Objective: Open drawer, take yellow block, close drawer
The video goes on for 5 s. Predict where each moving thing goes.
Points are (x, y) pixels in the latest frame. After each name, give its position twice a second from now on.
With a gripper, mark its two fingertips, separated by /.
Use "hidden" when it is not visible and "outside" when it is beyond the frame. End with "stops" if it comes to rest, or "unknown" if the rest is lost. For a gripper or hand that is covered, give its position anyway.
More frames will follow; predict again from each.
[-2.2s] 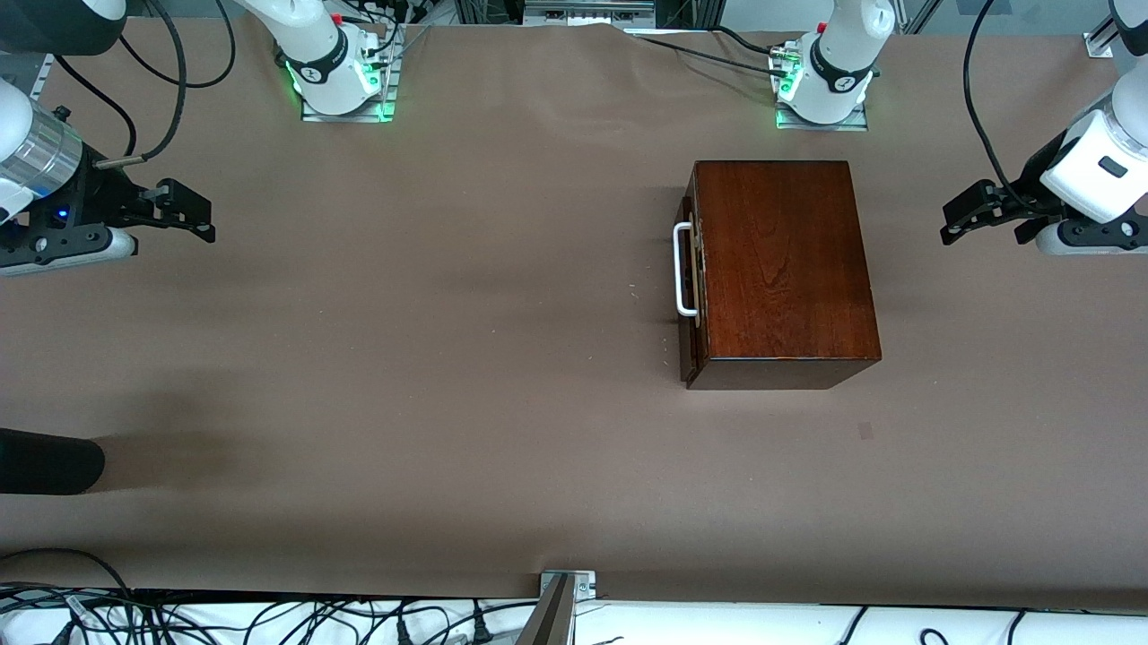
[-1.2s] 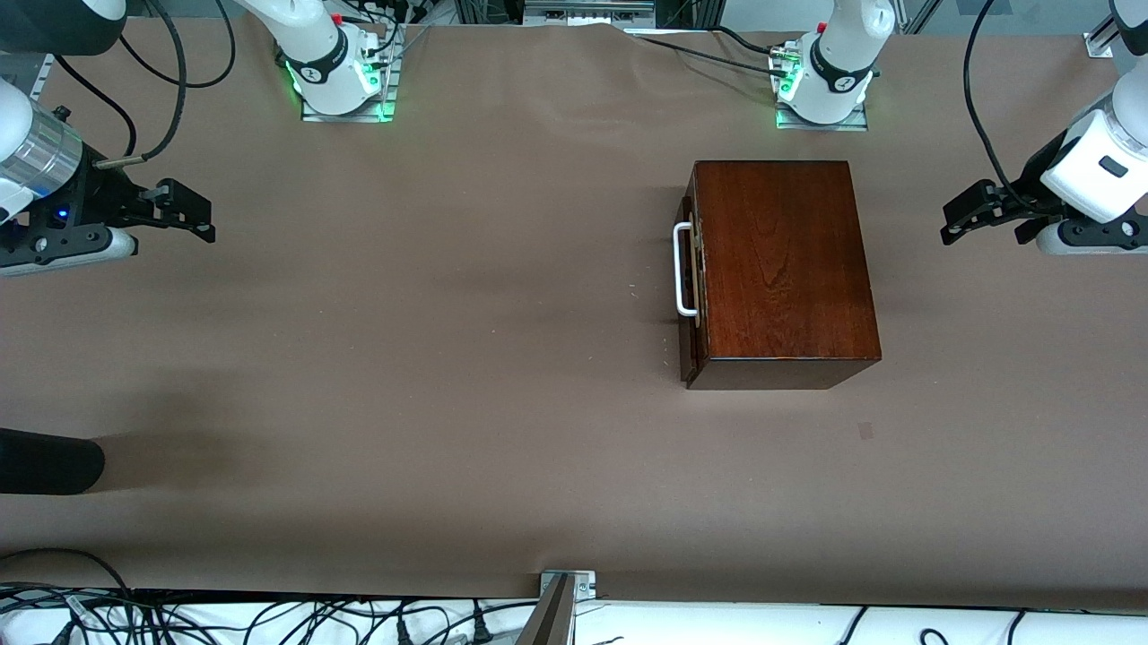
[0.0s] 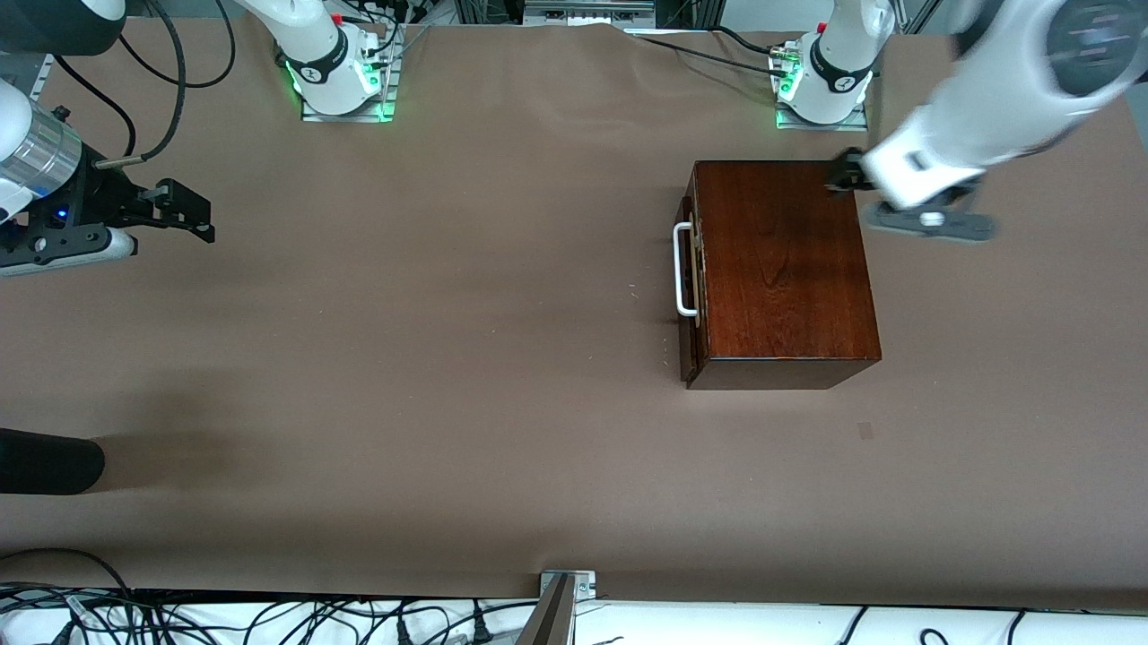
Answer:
wooden drawer with white handle: (770, 271) (770, 271) (770, 271) (770, 271) (770, 271) (765, 271) (744, 271) (717, 271) (705, 271) stops
yellow block: hidden hidden hidden hidden hidden hidden (696, 242) (671, 242) (661, 242) stops
robot's left gripper: (832, 189)/(899, 199) (682, 209)/(743, 215) (635, 243)/(689, 244) (633, 250)/(684, 250) (632, 257)/(681, 257) (626, 263)/(675, 261) (605, 264)/(654, 261) (575, 263)/(624, 261) (563, 260)/(612, 258) (566, 231)/(615, 233) (616, 220)/(677, 225)

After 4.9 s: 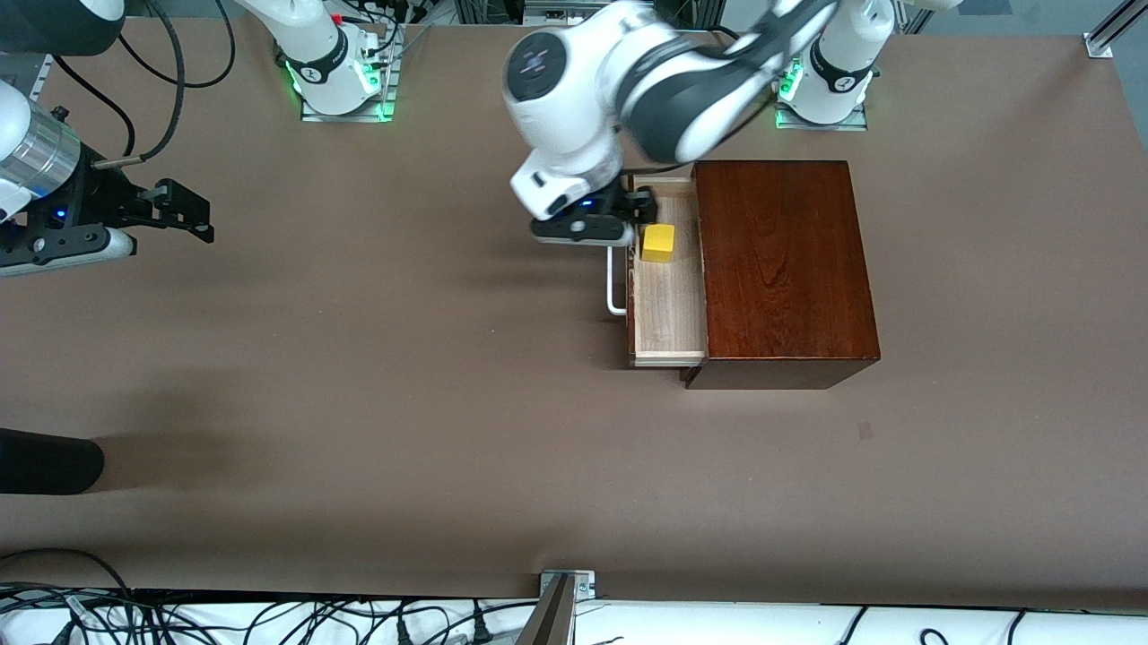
robot's left gripper: (589, 221)/(645, 224) (771, 246)/(842, 251) (907, 258)/(981, 265) (946, 221)/(1020, 225) (943, 221)/(1017, 225) (926, 218)/(1000, 224) stops
robot's right gripper: (138, 248)/(209, 237) (138, 248)/(209, 237) (138, 248)/(209, 237) (139, 248)/(209, 237) (176, 257)/(245, 243) (304, 241)/(361, 207) (497, 205)/(532, 158) (618, 219)/(631, 175) (650, 230)/(659, 187) (656, 248)/(662, 207) (656, 254)/(661, 213)

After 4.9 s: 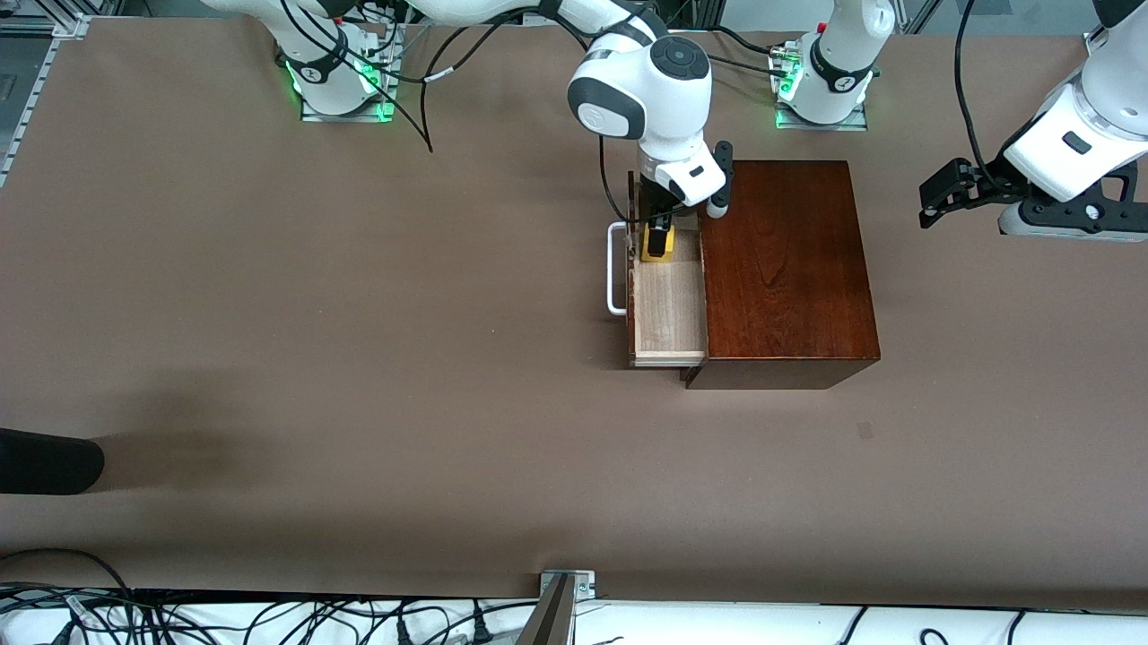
wooden drawer with white handle: (703, 271) (703, 271) (703, 271) (703, 271) (703, 271) (703, 271) (703, 271) (703, 271) (710, 271) (755, 271) (766, 271)
yellow block: (658, 242) (659, 242) (660, 236) (644, 215) (522, 256) (386, 311) (319, 333) (323, 330) (328, 316) (334, 313) (337, 308)
robot's left gripper: (926, 218)/(1000, 224) (926, 218)/(1000, 224) (926, 218)/(1000, 224) (925, 218)/(999, 224) (869, 187)/(939, 207) (688, 135)/(726, 184) (584, 180)/(598, 233) (585, 246)/(580, 294) (615, 238)/(610, 287) (656, 238)/(654, 288) (669, 240)/(667, 290)
robot's right gripper: (656, 253)/(662, 212) (656, 256)/(660, 225) (660, 256)/(663, 233) (647, 228)/(656, 203) (503, 273)/(531, 250) (363, 318)/(399, 300) (301, 333)/(334, 324) (309, 325)/(339, 321) (319, 316)/(346, 316) stops

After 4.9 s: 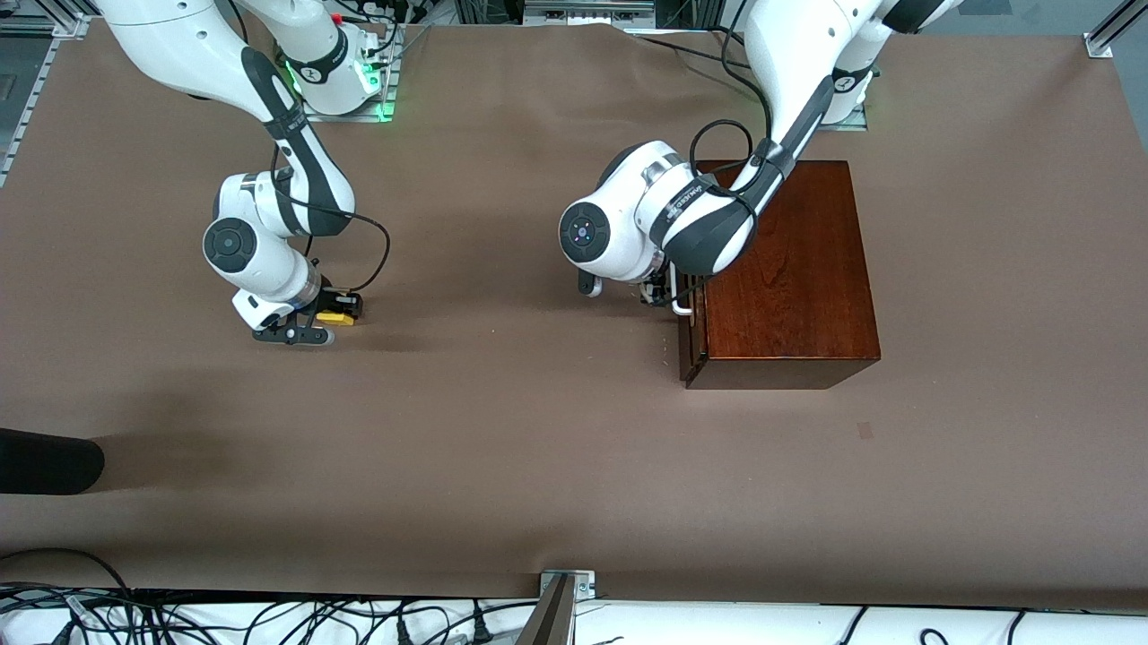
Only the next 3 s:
robot's left gripper: (668, 240)/(666, 290) (670, 239)/(667, 289) (695, 235)/(698, 292) (878, 262)/(914, 325) (960, 276)/(1034, 313) (955, 237)/(1033, 244) (949, 229)/(1024, 236)
robot's right gripper: (327, 313)/(353, 314) (307, 313)/(351, 315) (227, 283)/(287, 277) (154, 230)/(225, 217) (145, 224)/(217, 210) (126, 226)/(202, 213) (117, 225)/(194, 212)

